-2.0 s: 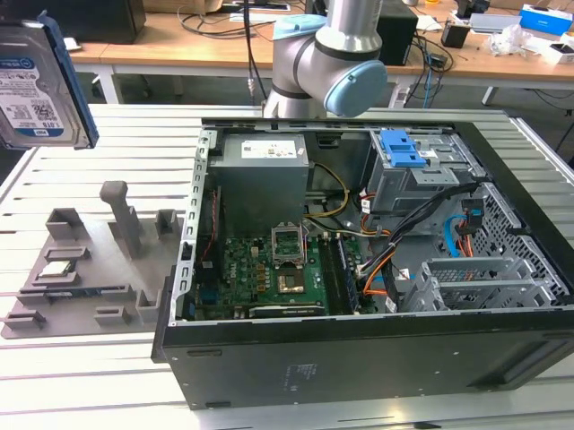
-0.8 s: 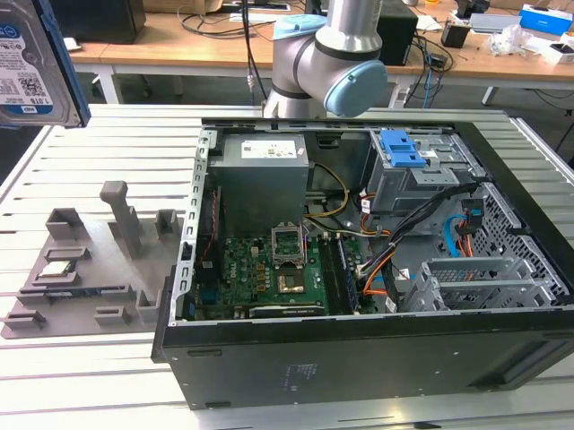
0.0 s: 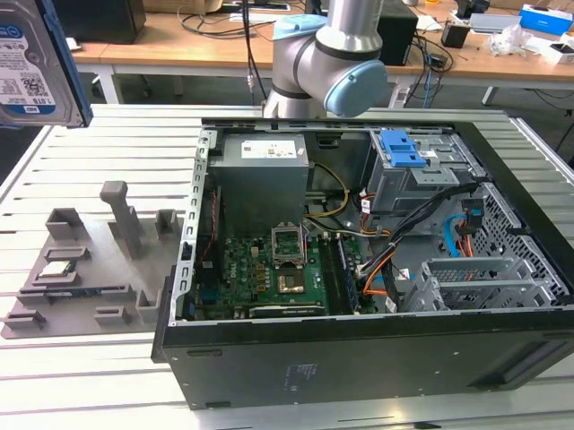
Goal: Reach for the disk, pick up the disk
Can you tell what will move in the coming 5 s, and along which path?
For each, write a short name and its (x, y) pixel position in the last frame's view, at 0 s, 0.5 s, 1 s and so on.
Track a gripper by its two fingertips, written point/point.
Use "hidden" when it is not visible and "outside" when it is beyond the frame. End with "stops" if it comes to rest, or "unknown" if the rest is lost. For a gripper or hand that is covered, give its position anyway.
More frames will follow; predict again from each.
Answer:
hard disk in blue caddy: (20, 59) (30, 60) (42, 61) (58, 62) (77, 62) (94, 63) (113, 63) (140, 63) (162, 64) (186, 64) (206, 65)
black Robotiq gripper: outside outside outside (17, 40)/(27, 30) (39, 41)/(48, 31) (60, 42)/(68, 32) (82, 42)/(89, 32) (113, 43)/(119, 33) (137, 43)/(142, 33) (164, 44)/(168, 34) (186, 44)/(189, 34)

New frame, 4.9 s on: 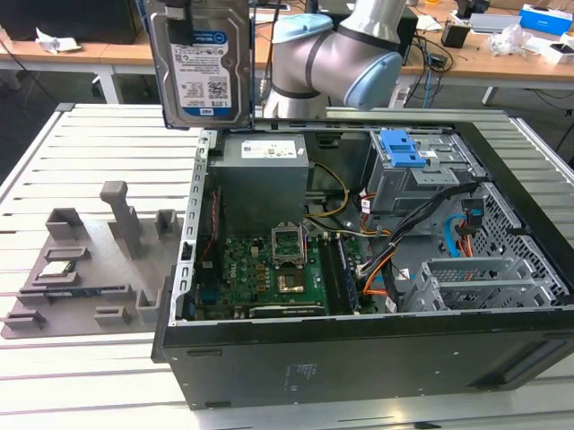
hard disk in blue caddy: (202, 64) (224, 65) (254, 65) (286, 66) (315, 66) (333, 67) (344, 67) (349, 68) (351, 72) (352, 76) (354, 79)
black Robotiq gripper: (181, 44)/(185, 34) (205, 45)/(207, 35) (236, 46)/(237, 35) (271, 47)/(271, 36) (302, 47)/(301, 36) (321, 48)/(319, 37) (332, 48)/(330, 37) (337, 50)/(335, 39) (338, 53)/(336, 42) (340, 57)/(338, 46) (341, 61)/(339, 49)

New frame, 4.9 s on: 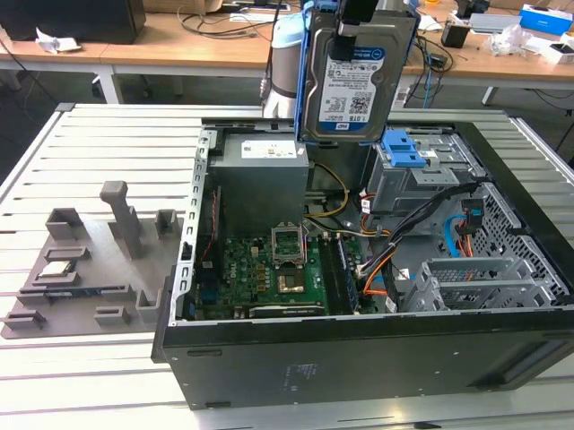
hard disk in blue caddy: (353, 78) (355, 81) (357, 84) (358, 87) (360, 91) (362, 95) (364, 100) (366, 105) (370, 113) (374, 124) (378, 131)
black Robotiq gripper: (341, 60)/(339, 48) (342, 63)/(340, 52) (343, 66)/(342, 55) (344, 69)/(343, 57) (347, 75)/(344, 63) (349, 80)/(346, 67) (351, 85)/(348, 71) (353, 90)/(350, 77) (356, 99)/(353, 84) (360, 109)/(356, 94) (363, 117)/(359, 101)

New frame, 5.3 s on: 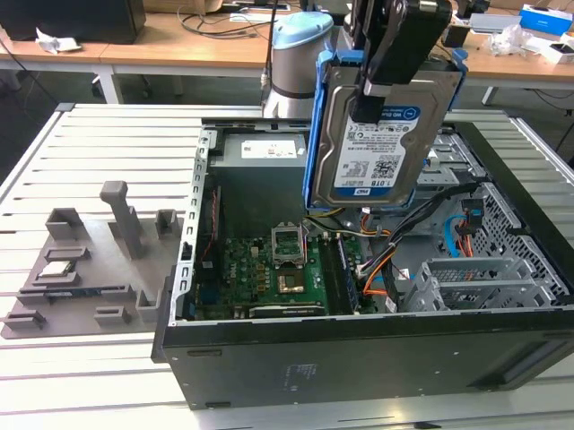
hard disk in blue caddy: (380, 135) (385, 147) (390, 156) (394, 165) (403, 183) (408, 196) (415, 210) (420, 224) (426, 239) (434, 259) (442, 280)
black Robotiq gripper: (365, 122)/(361, 106) (370, 135)/(366, 118) (375, 145)/(370, 128) (378, 154)/(374, 136) (386, 175)/(381, 156) (392, 190)/(387, 170) (398, 206)/(392, 184) (405, 223)/(398, 200) (412, 240)/(404, 216) (421, 262)/(413, 237) (430, 287)/(422, 260)

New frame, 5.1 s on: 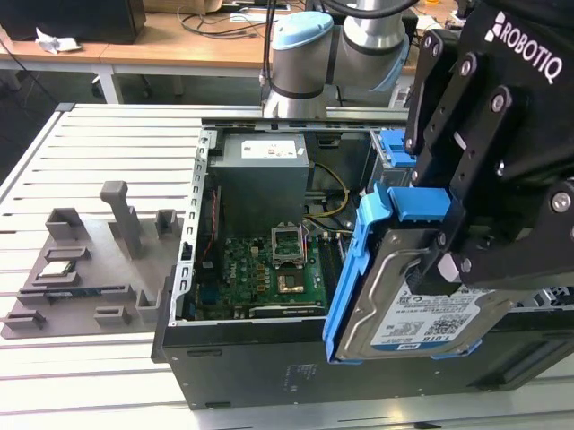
hard disk in blue caddy: (443, 284) (451, 305) (459, 329) (464, 355) (463, 369) (467, 343) (474, 314) (483, 283) (490, 263) (497, 243) (504, 223)
black Robotiq gripper: (432, 292)/(423, 264) (442, 318)/(432, 288) (451, 349)/(440, 317) (459, 381)/(447, 346) (458, 398)/(446, 362) (462, 367)/(450, 333) (470, 331)/(457, 299) (480, 290)/(467, 262) (493, 267)/(480, 241) (505, 245)/(493, 220) (518, 222)/(506, 199)

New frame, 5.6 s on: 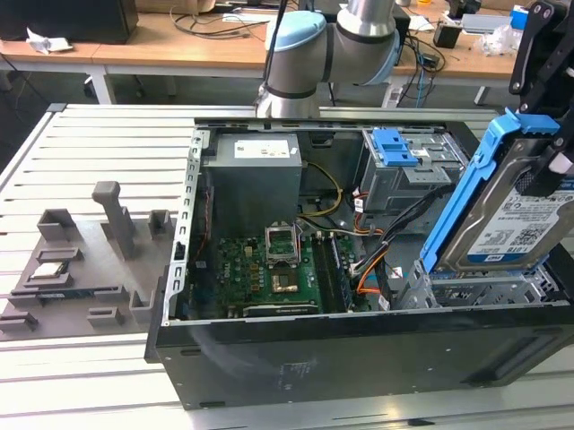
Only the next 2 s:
hard disk in blue caddy: (512, 199) (521, 194) (534, 190) (531, 196) (530, 200)
black Robotiq gripper: (534, 194)/(521, 174) (544, 191)/(531, 170) (557, 185)/(544, 166) (552, 192)/(539, 172) (549, 195)/(536, 176)

